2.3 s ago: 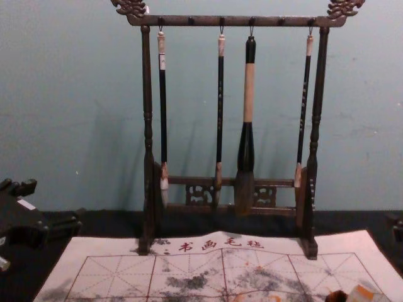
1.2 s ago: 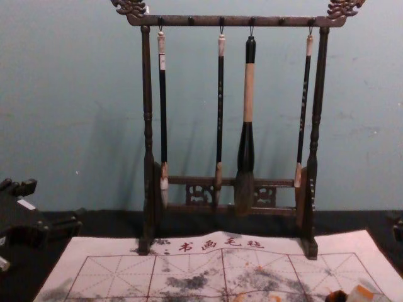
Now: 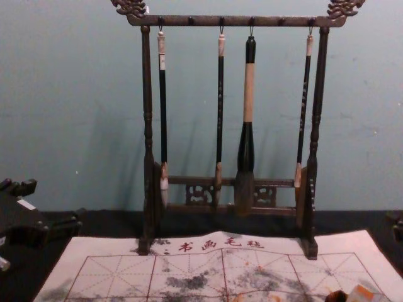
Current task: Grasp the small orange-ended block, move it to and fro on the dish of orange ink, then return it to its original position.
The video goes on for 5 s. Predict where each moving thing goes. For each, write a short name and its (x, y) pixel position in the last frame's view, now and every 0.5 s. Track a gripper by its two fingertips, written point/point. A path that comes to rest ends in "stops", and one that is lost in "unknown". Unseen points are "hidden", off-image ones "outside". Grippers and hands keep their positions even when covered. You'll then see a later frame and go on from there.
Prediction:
robot's right gripper: (392, 216)/outside (392, 216)/outside (393, 208)/outside outside outside (394, 286)/outside outside/(389, 263) outside/(376, 266) outside/(374, 273) stops

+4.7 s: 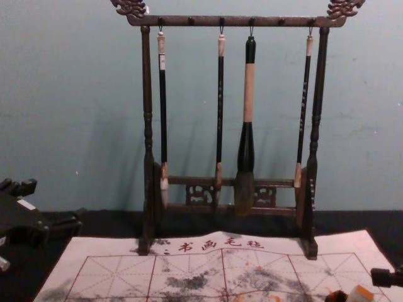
small orange-ended block: (358, 297) (358, 297) (358, 297) (360, 296) (361, 296) (361, 296) (361, 295) (363, 292) (363, 269) (333, 258) (289, 285)
robot's right gripper: outside/(375, 275) outside/(372, 277) (359, 301)/(367, 286) (365, 296)/(367, 291) (365, 296)/(367, 291) (365, 296)/(367, 291) (364, 296)/(366, 292) (368, 292)/(370, 287) (379, 256)/(382, 251) (342, 236)/(345, 230) (289, 284)/(291, 277)

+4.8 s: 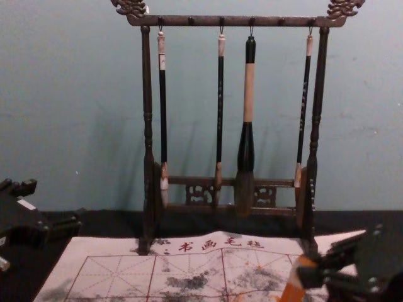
small orange-ended block: (297, 282) (277, 289) (259, 295) (249, 297) (243, 296) (248, 293) (256, 294) (253, 297) (239, 298) (234, 294) (248, 290)
robot's right gripper: (304, 270)/(306, 263) (275, 295)/(276, 288) (259, 296)/(260, 289) (249, 301)/(250, 294) (241, 301)/(243, 294) (244, 290)/(246, 284) (258, 291)/(260, 285) outside/(255, 301) outside (233, 296)/(235, 289) (249, 283)/(250, 276)

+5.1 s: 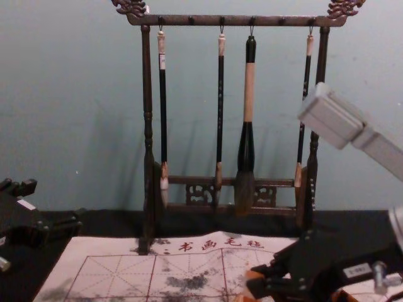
small orange-ended block: (252, 289) (261, 293) (246, 297) (235, 294) (244, 291) (244, 293) (241, 297) (240, 297) (244, 290) (250, 293) (256, 297)
robot's right gripper: (253, 284)/(254, 278) (261, 292)/(262, 285) outside/(248, 298) (233, 295)/(235, 289) (242, 285)/(244, 279) (259, 292)/(261, 286) outside outside/(237, 296) (246, 286)/(248, 280) (261, 288)/(263, 282) (255, 301)/(257, 296)

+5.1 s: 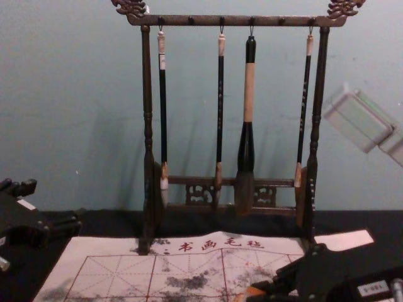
small orange-ended block: (253, 296) (260, 285) (314, 265) (343, 270) (373, 274) (363, 280) (353, 286) (345, 290) (345, 292) stops
robot's right gripper: (253, 301)/(255, 295) (262, 274)/(263, 268) (319, 247)/(320, 242) (374, 247)/(375, 241) (382, 256)/(383, 251) (370, 268)/(371, 263) (354, 281)/(356, 275) (346, 286)/(348, 281) (346, 286)/(348, 280) (346, 285)/(348, 280) (340, 294)/(346, 273)

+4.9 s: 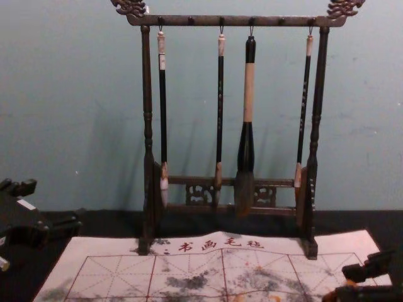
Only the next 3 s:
robot's right gripper: (342, 291)/(346, 275) outside/(349, 265) outside/(351, 258) (368, 211)/(401, 179) outside outside outside

